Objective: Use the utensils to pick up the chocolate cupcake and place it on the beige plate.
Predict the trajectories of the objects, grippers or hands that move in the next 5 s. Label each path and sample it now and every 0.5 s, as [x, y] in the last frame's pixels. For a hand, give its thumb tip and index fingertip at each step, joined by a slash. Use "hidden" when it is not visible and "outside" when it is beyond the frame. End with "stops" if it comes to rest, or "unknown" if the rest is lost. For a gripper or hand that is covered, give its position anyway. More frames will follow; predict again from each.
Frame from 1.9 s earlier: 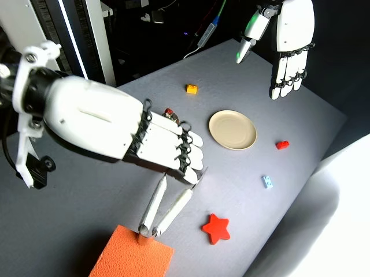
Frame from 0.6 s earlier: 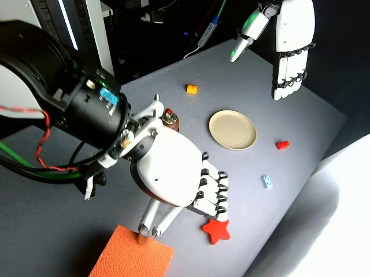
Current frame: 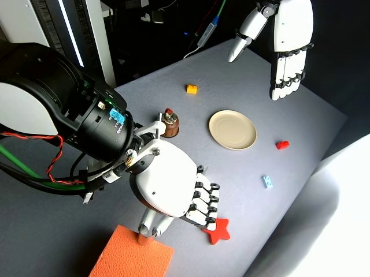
metal tongs with white handles: [169, 201] [169, 201] [169, 201] [169, 200] [169, 199] [168, 197] [165, 196] [162, 195] [162, 192] [161, 189] [154, 173]
left robot hand: [158, 190]/[211, 189] [156, 194]/[206, 194] [155, 195]/[203, 196] [155, 196]/[200, 197] [156, 195]/[197, 196] [157, 194]/[192, 194] [156, 192]/[187, 191] [156, 191]/[183, 188] [156, 188]/[183, 185] [155, 185]/[182, 181] [147, 168]/[175, 165]

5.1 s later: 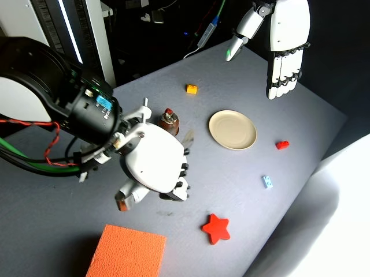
metal tongs with white handles: [152, 170] [149, 151] [149, 145] [149, 144] [147, 144] [147, 142] [145, 136] [143, 132] [145, 134] [145, 139] [148, 143]
left robot hand: [145, 164]/[173, 162] [140, 145]/[171, 143] [139, 140]/[172, 137] [139, 140]/[168, 135] [138, 140]/[166, 136] [138, 138]/[165, 134] [136, 132]/[162, 130] [134, 129]/[161, 127] [135, 131]/[164, 129] [134, 135]/[162, 135] [136, 139]/[164, 138]

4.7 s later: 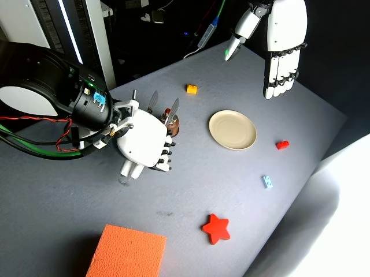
metal tongs with white handles: [145, 141] [149, 144] [154, 147] [158, 150] [154, 151] [156, 152] [160, 153] [163, 154] [165, 153] stops
left robot hand: [134, 137]/[162, 137] [138, 140]/[166, 139] [142, 143]/[170, 140] [146, 145]/[175, 142] [143, 147]/[171, 143] [144, 148]/[173, 144] [146, 151]/[176, 146] [148, 153]/[179, 147] [149, 153]/[181, 146] [150, 154]/[182, 146] [152, 155]/[181, 146]

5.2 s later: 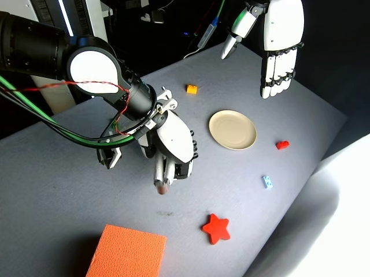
metal tongs with white handles: [166, 152] [182, 148] [207, 148] [228, 147] [231, 149] [230, 146] [233, 145] [231, 148] [229, 151] [227, 153] [225, 155]
left robot hand: [152, 155]/[180, 145] [165, 153]/[196, 141] [189, 152]/[222, 140] [211, 149]/[243, 140] [216, 147]/[246, 144] [216, 146]/[244, 143] [219, 146]/[248, 142] [218, 148]/[245, 145] [215, 150]/[244, 149] [213, 152]/[243, 151] [211, 153]/[242, 153]

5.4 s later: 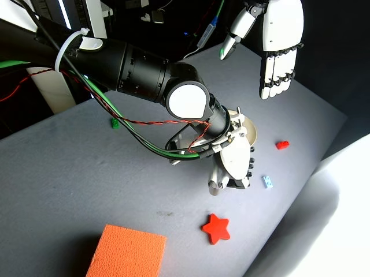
metal tongs with white handles: [224, 156] [230, 153] [216, 150] [196, 147] [177, 145] [166, 146] [160, 144] [158, 143] [168, 148] stops
left robot hand: [210, 154]/[242, 154] [216, 152]/[250, 150] [201, 150]/[237, 146] [181, 148]/[217, 142] [162, 146]/[198, 139] [151, 146]/[185, 139] [145, 145]/[185, 141] [140, 143]/[186, 141] [138, 141]/[188, 134] [136, 142]/[188, 136] [134, 142]/[187, 138]

